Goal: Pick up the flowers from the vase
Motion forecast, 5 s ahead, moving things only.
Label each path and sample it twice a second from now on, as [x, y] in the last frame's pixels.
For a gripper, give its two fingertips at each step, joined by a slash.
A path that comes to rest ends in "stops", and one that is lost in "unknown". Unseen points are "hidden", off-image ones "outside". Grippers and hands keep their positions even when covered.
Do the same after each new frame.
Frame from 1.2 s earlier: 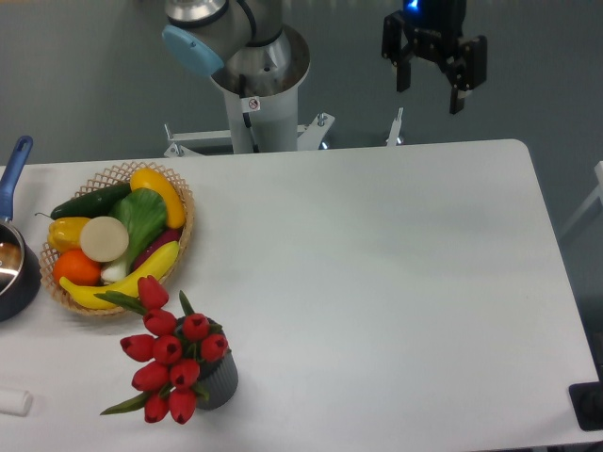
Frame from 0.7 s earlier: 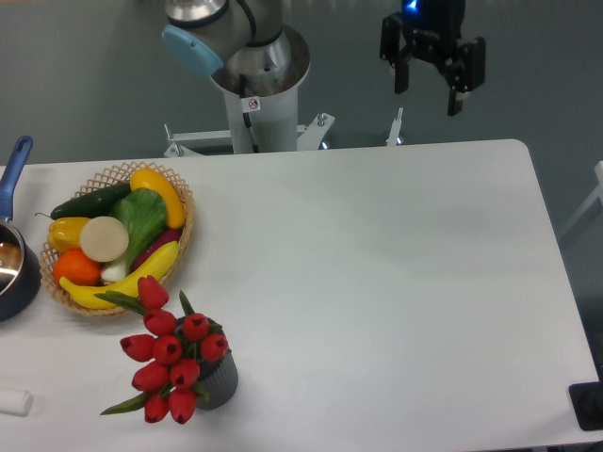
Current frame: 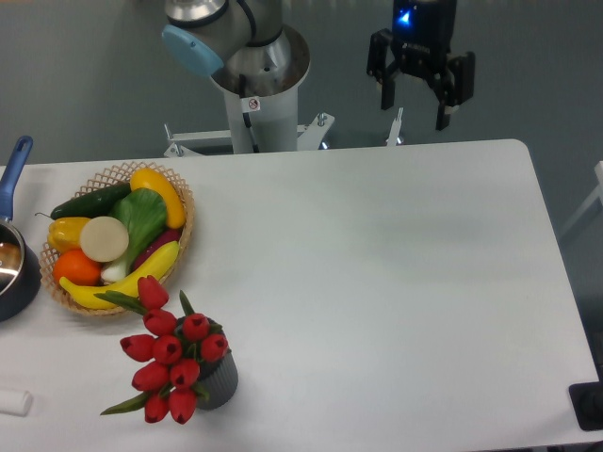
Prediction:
red tulip bouquet: [171, 356] [171, 356] [171, 356] [171, 356] [171, 356] [171, 356] [171, 356] [171, 356] [171, 356] [165, 355] [160, 353]
gripper: [440, 128]/[389, 110] [420, 143]/[364, 126] [385, 171]/[328, 151] [344, 219]/[288, 195] [297, 269]/[247, 236] [267, 290]/[220, 251] [254, 338]/[210, 294] [243, 355]/[202, 309] [221, 366]/[183, 318] [198, 365]/[163, 316] [196, 371]/[160, 322]

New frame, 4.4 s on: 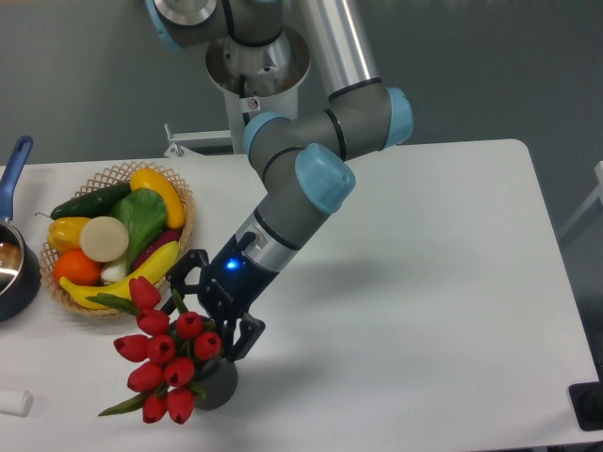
red tulip bouquet: [166, 355] [161, 354] [156, 353] [151, 351] [152, 352] [151, 344] [149, 330] [140, 315] [135, 299] [274, 266] [413, 233]
gripper: [199, 363]/[163, 315] [196, 371]/[160, 322] [193, 372]/[161, 328] [183, 366]/[163, 339] [188, 361]/[166, 334] [185, 355]/[164, 330] [183, 337]/[158, 312] [173, 335]/[145, 308] [170, 320]/[136, 292] [238, 275]/[198, 251] [419, 249]/[377, 235]

